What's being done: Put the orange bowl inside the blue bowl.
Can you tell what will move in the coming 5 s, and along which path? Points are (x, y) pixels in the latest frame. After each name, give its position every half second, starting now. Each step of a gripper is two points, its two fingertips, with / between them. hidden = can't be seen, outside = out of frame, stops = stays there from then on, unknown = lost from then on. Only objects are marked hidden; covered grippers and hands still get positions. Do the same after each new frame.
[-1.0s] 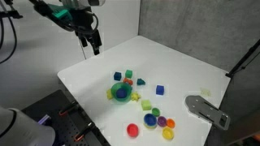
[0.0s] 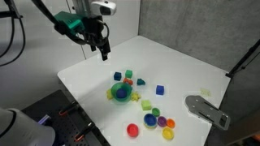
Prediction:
red-orange bowl: (132, 130) (132, 130) (132, 130) (132, 130) (132, 130) (132, 130) (132, 130) (132, 130) (133, 128) (134, 124) (142, 116)
gripper: (104, 60)/(94, 52) (121, 78)/(111, 67) (132, 96)/(123, 85) (133, 100)/(124, 88) (133, 113)/(125, 101) (136, 128)/(128, 115) (138, 136)/(130, 122) (137, 136)/(130, 123) (136, 136)/(130, 125) (138, 132)/(132, 122) (143, 121)/(137, 111)

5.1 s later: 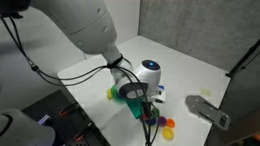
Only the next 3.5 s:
red-orange bowl: (145, 113) (151, 114) (150, 116) (150, 119) stops
gripper: (146, 119)/(139, 109) (153, 117)/(147, 108) (155, 120)/(149, 111) (153, 122)/(147, 113) (154, 121)/(146, 109) (150, 113)/(141, 101) (137, 100)/(128, 89) (122, 75)/(112, 66)

